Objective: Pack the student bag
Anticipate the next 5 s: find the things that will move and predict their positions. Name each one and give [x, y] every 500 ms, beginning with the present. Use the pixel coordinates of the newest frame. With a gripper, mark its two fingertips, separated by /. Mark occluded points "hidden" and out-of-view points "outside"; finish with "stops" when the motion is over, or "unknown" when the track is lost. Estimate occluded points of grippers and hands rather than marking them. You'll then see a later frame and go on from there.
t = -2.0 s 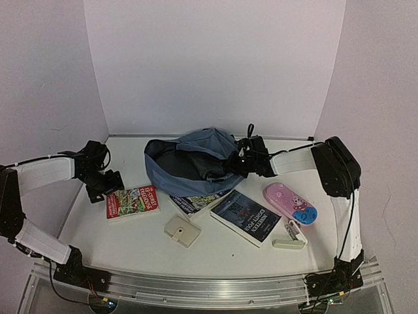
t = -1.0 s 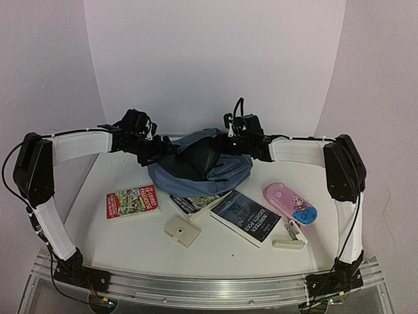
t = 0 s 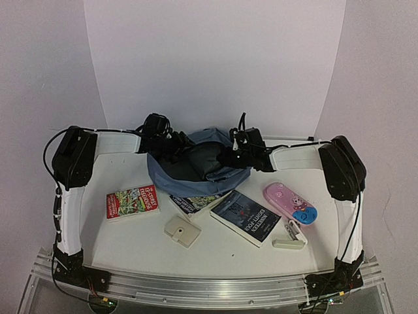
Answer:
red Treehouse book: [133, 203] [133, 203] [133, 203] [133, 203] [133, 203] [133, 203] [133, 203] [133, 203] [135, 206] [140, 211] [146, 219]
robot's left gripper: [185, 157]/[194, 144] [186, 152]/[194, 138] [191, 143]/[191, 143] [198, 137]/[198, 137] [192, 146]/[205, 140] [184, 127]/[200, 119] [134, 159]/[154, 149] [118, 192]/[137, 182] [122, 183]/[141, 175] [122, 193]/[140, 183] [131, 214]/[149, 204]
robot's right gripper: [218, 158]/[222, 159] [219, 162]/[223, 163] [220, 165]/[220, 165] [216, 166]/[216, 167] [223, 169]/[229, 171] [231, 157]/[242, 161] [238, 130]/[255, 138] [211, 180]/[228, 187] [201, 191]/[217, 197] [199, 194]/[215, 200] [187, 205]/[203, 211]

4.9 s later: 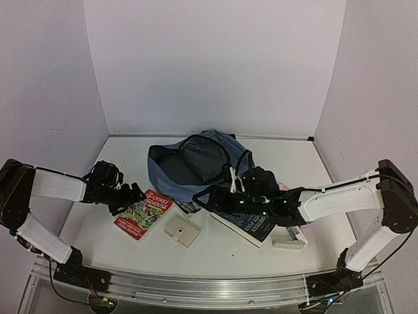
red Treehouse book: [144, 215] [148, 222] [148, 223] [148, 223] [149, 221] [150, 220] [151, 212] [152, 205] [151, 204] [151, 203] [162, 207]
robot's left gripper: [128, 208]/[145, 197] [124, 219]/[141, 208] [122, 222]/[140, 212] [127, 223]/[143, 215] [130, 221]/[140, 216] [130, 221]/[140, 215] [123, 217]/[141, 203] [128, 213]/[144, 197] [140, 203]/[142, 200] [138, 197]/[140, 195] [153, 200]/[154, 199]
robot's right gripper: [194, 199]/[210, 205] [154, 228]/[167, 233] [154, 238]/[166, 245] [152, 232]/[163, 242] [147, 230]/[157, 239] [154, 234]/[155, 235] [160, 232]/[161, 233] [160, 220]/[160, 221] [159, 220]/[160, 221] [157, 195]/[170, 203] [190, 176]/[206, 174]

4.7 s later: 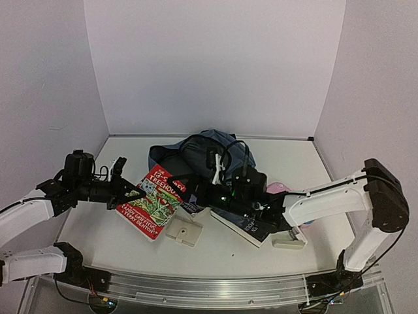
red Treehouse book: [152, 202] [167, 208] [177, 204] [182, 190] [185, 170] [184, 165] [176, 170] [164, 172] [153, 174] [153, 178] [158, 175]
robot's left gripper: [144, 196]/[145, 194] [161, 201]/[161, 200] [168, 190]/[168, 188] [160, 174]/[159, 169] [157, 173]/[155, 168] [164, 172]/[163, 167] [164, 170]/[164, 169] [156, 179]/[158, 178] [140, 174]/[141, 172] [139, 178]/[140, 176] [142, 174]/[144, 172]
robot's right gripper: [169, 180]/[186, 185] [186, 186]/[198, 181] [191, 189]/[191, 189] [200, 168]/[201, 169] [208, 150]/[209, 151] [203, 154]/[204, 155] [202, 155]/[203, 156] [202, 147]/[218, 154] [218, 145]/[237, 148] [220, 154]/[233, 157] [221, 153]/[221, 153]

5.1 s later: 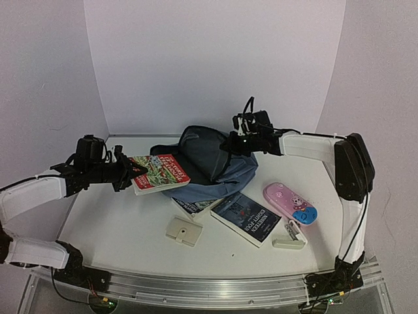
red Treehouse book: [159, 174] [174, 158] [184, 161] [197, 160] [202, 161] [206, 163] [207, 164] [210, 165] [219, 162] [217, 163] [215, 163]
robot's left gripper: [145, 173]/[146, 170] [160, 157]/[161, 154] [173, 162]/[174, 159] [186, 159]/[187, 156] [199, 158]/[200, 156] [183, 168]/[194, 155] [184, 171]/[196, 158] [186, 178]/[200, 168] [201, 170]/[211, 163] [185, 154]/[199, 145] [161, 144]/[176, 134]
robot's right gripper: [222, 147]/[222, 147] [224, 134]/[224, 134] [219, 132]/[219, 132] [213, 133]/[213, 133] [209, 136]/[209, 136] [211, 136]/[211, 136] [212, 137]/[212, 137] [212, 138]/[212, 138] [212, 140]/[212, 140] [226, 142]/[226, 142] [238, 148]/[242, 151]

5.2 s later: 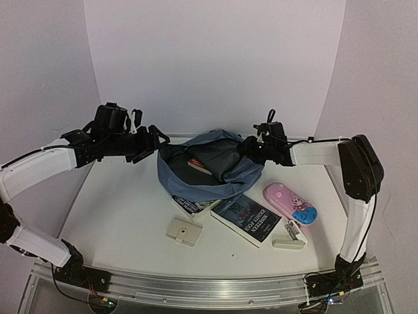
dark blue Nineteen Eighty-Four book: [245, 217] [245, 217] [245, 217] [246, 217] [248, 217] [247, 218] [224, 232] [210, 241] stops
beige wallet: [184, 231] [184, 231] [184, 231] [184, 231] [184, 231] [184, 231] [171, 234] [163, 235] stops
robot's left gripper: [153, 150]/[169, 140] [127, 161]/[144, 149] [129, 180]/[147, 170] [136, 196]/[153, 186] [136, 196]/[153, 186] [135, 195]/[152, 183] [138, 204]/[154, 192] [156, 222]/[173, 211] [179, 243]/[198, 233] [184, 246]/[203, 236] [187, 244]/[205, 235]
robot's right gripper: [238, 147]/[245, 153] [237, 147]/[249, 154] [241, 144]/[252, 149] [226, 198]/[244, 196] [234, 230]/[254, 222] [236, 225]/[238, 223] [212, 237]/[214, 237] [181, 216]/[205, 213] [226, 208]/[245, 210] [221, 215]/[235, 219] [220, 225]/[233, 229]

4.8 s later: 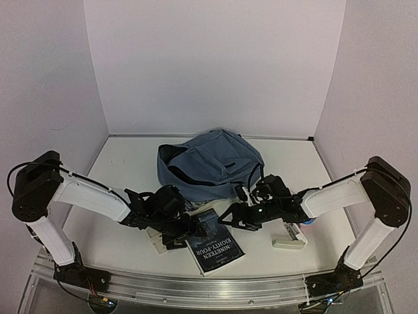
dark blue Nineteen Eighty-Four book: [212, 241] [213, 240] [212, 239] [209, 239] [205, 237] [203, 234] [202, 228] [206, 191] [204, 191] [199, 187] [178, 164]
robot's left gripper: [186, 245]/[206, 235] [189, 244]/[200, 239] [191, 243]/[196, 241] [186, 243]/[190, 242] [185, 237]/[188, 236] [186, 232]/[188, 231] [182, 222]/[185, 221] [180, 188]/[189, 183] [192, 190]/[194, 188] [183, 186]/[184, 185] [168, 160]/[170, 158]
robot's right gripper: [219, 221]/[232, 225] [217, 225]/[228, 230] [218, 220]/[225, 227] [215, 224]/[222, 233] [213, 225]/[219, 234] [209, 218]/[214, 227] [207, 217]/[207, 218] [212, 182]/[212, 183] [214, 180]/[214, 181] [213, 174]/[215, 179] [207, 168]/[210, 179]

